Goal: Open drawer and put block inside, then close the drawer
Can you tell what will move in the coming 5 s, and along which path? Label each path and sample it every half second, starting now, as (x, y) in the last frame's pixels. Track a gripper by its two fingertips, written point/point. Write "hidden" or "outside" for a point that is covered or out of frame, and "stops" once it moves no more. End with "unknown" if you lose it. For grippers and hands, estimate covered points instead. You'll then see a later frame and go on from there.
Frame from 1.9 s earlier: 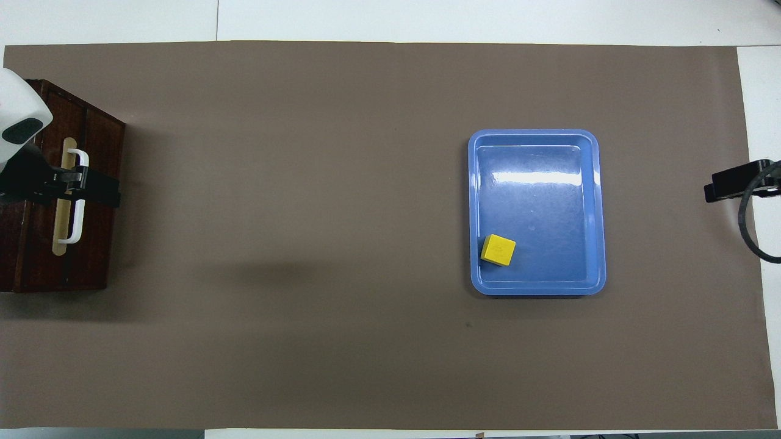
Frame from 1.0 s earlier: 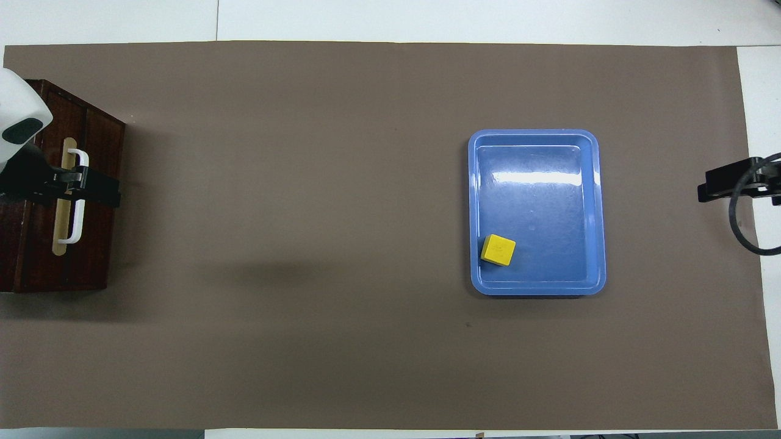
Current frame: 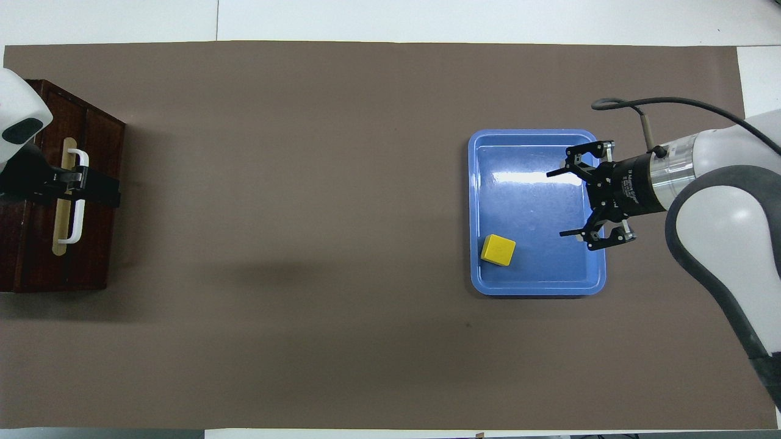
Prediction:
yellow block: (498, 250) (498, 250) (498, 250) (498, 250) (498, 250) (498, 250) (498, 250) (498, 250) (498, 248) (497, 233) (470, 205)
robot's right gripper: (560, 229)/(548, 175) (519, 230)/(525, 181) (499, 257)/(506, 211) (498, 270)/(507, 226) (501, 275)/(509, 231) (503, 274)/(512, 232) (502, 270)/(511, 227) (497, 266)/(503, 232) (496, 261)/(501, 236) (496, 245)/(501, 219) (478, 217)/(481, 187)

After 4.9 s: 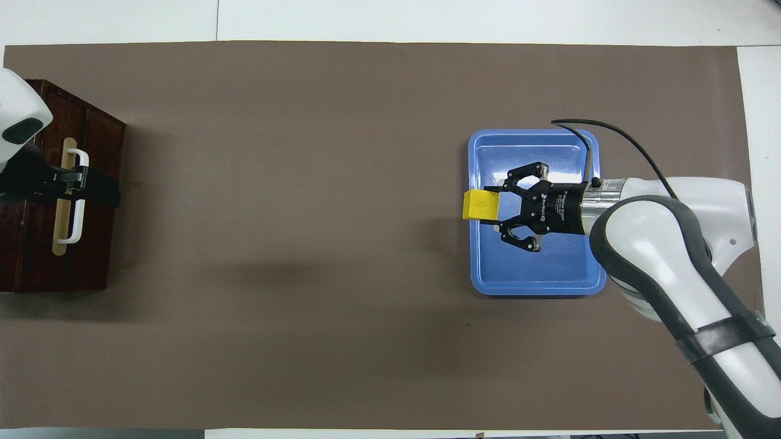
yellow block: (481, 205) (404, 205) (339, 225) (320, 237) (349, 215) (363, 205) (372, 196) (377, 195) stops
wooden drawer with white handle: (37, 194) (37, 194) (37, 194) (37, 194) (37, 194) (37, 194) (55, 192) (76, 191) (86, 191) stops
robot's left gripper: (110, 198)/(44, 197) (101, 195)/(30, 188) (124, 181)/(60, 170) (106, 162)/(44, 154) (119, 172)/(61, 164) (129, 187)/(74, 179) (153, 189)/(100, 177) (179, 197)/(127, 182) (190, 199)/(140, 182) (191, 197)/(139, 181) (231, 189)/(171, 185)
robot's right gripper: (482, 220)/(485, 191) (419, 211)/(418, 177) (329, 247)/(326, 213) (322, 254)/(320, 220) (354, 230)/(353, 196) (366, 222)/(365, 188) (376, 213)/(375, 179) (379, 211)/(378, 177) (388, 211)/(387, 177) stops

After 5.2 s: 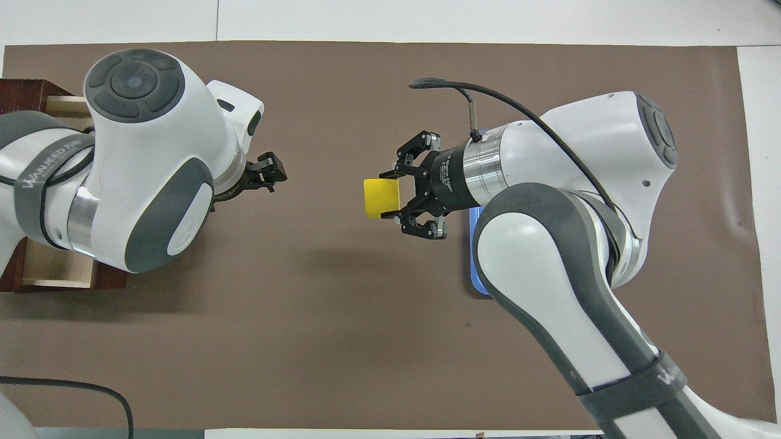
yellow block: (382, 196) (364, 206) (342, 214) (343, 214) (349, 207) (347, 205) (347, 205) (348, 205) (339, 203) (256, 186) (125, 176)
robot's left gripper: (265, 184)/(210, 203) (289, 157)/(274, 211) (304, 164)/(315, 219) (305, 167)/(316, 222) (323, 176)/(333, 232) (327, 178)/(337, 233) (330, 189)/(336, 223) (330, 188)/(336, 222) (329, 187)/(333, 221) (250, 165)/(251, 200) (97, 150)/(92, 186)
robot's right gripper: (385, 213)/(383, 179) (368, 224)/(367, 190) (344, 231)/(343, 196) (344, 231)/(343, 197) (350, 221)/(350, 187) (348, 221)/(348, 187) (349, 221)/(349, 187) (348, 222)/(349, 183) (366, 214)/(370, 154) (498, 190)/(479, 132) (628, 204)/(576, 174)

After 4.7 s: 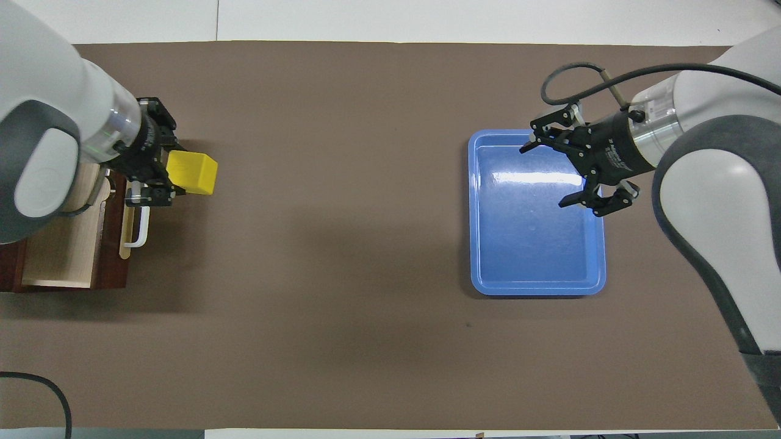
yellow block: (192, 172) (75, 180) (68, 192) (74, 196) (83, 197) (87, 199) stops
robot's left gripper: (175, 153)/(174, 188) (57, 160)/(50, 195) (42, 174)/(37, 208) (59, 177)/(57, 209) (70, 180)/(69, 211) (78, 182)/(77, 212) (80, 182)/(78, 213) (80, 179)/(78, 216) (77, 168)/(73, 218) (82, 135)/(73, 194) (138, 153)/(131, 206)
robot's right gripper: (561, 199)/(525, 150) (674, 193)/(613, 182) (766, 205)/(698, 210) (780, 254)/(708, 252) (763, 233)/(694, 230) (768, 215)/(697, 214) (762, 214)/(692, 213) (770, 211)/(699, 210) stops

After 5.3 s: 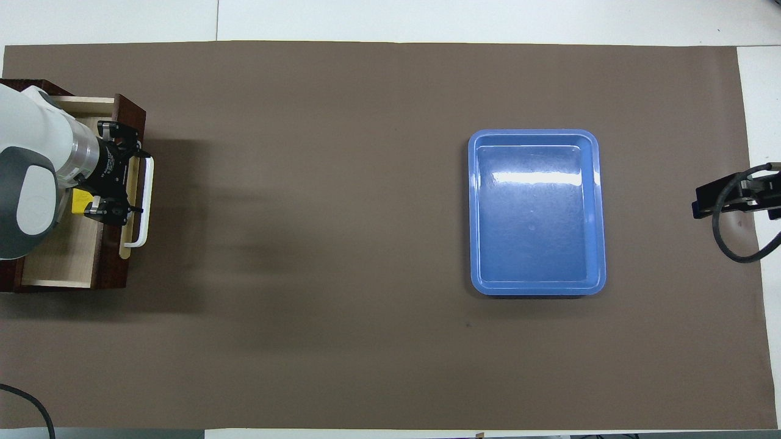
yellow block: (89, 200) (84, 201) (55, 201) hidden hidden hidden hidden hidden hidden hidden hidden
wooden drawer with white handle: (87, 191) (82, 193) (56, 194) (41, 194) stops
robot's left gripper: (139, 155)/(133, 206) (121, 158)/(114, 208) (86, 157)/(78, 208) (55, 158)/(47, 209) (50, 159)/(43, 210) (49, 156)/(41, 208) (71, 167)/(37, 216) (78, 209)/(17, 236) (121, 195)/(59, 214) (109, 219)/(45, 226) (110, 204)/(45, 210)

